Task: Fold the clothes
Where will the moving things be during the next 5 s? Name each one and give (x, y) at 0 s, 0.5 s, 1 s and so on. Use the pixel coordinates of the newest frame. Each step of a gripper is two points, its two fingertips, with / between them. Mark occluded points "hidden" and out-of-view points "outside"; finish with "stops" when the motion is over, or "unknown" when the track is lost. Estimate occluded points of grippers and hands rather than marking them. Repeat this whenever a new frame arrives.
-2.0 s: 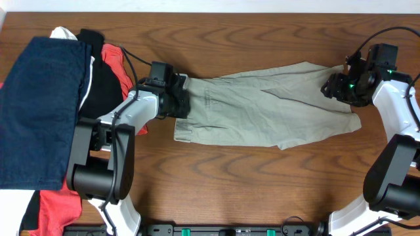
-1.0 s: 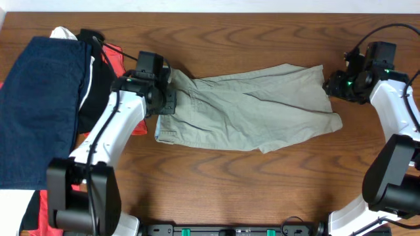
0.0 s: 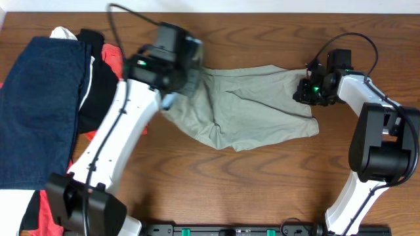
khaki shorts: (240, 105) (253, 105) (266, 106) (264, 107) (262, 108) (262, 108) (264, 106) (293, 93) (339, 73) (371, 50) (366, 47)
left gripper: (194, 70)/(192, 74) (237, 78)/(238, 81) (281, 85)/(283, 88) (279, 83)/(284, 95) (258, 70)/(260, 93) (217, 61)/(215, 80) (204, 56)/(203, 76) (203, 57)/(202, 77) stops
right gripper: (294, 99)/(294, 95) (294, 99)/(294, 95) (293, 99)/(293, 95) (297, 96)/(297, 91) (298, 93)/(298, 87) (288, 103)/(290, 90) (287, 104)/(288, 93) (310, 96)/(311, 90) (348, 87)/(349, 82) (368, 73)/(371, 69) (384, 67)/(389, 58)

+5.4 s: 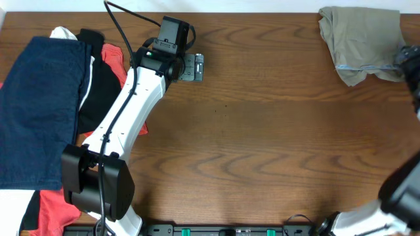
left gripper: (200, 58)/(199, 79) (200, 58)/(199, 79) (200, 58)/(199, 79) (200, 58)/(199, 79) (200, 58)/(199, 79) (200, 58)/(199, 79) (200, 58)/(199, 79) (200, 58)/(199, 79) (200, 58)/(199, 79) (172, 69)/(182, 84) (103, 95)/(140, 96)
right gripper: (396, 62)/(404, 49) (381, 69)/(399, 55) (365, 75)/(395, 60) (349, 82)/(391, 66) (333, 102)/(374, 90) (317, 122)/(356, 114) (304, 138)/(343, 134) stops

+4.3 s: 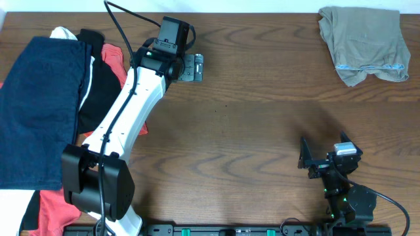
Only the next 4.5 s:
left gripper: (200, 58)/(199, 79) (130, 85)/(157, 91) (95, 119)/(135, 114) (102, 133)/(139, 129) stops

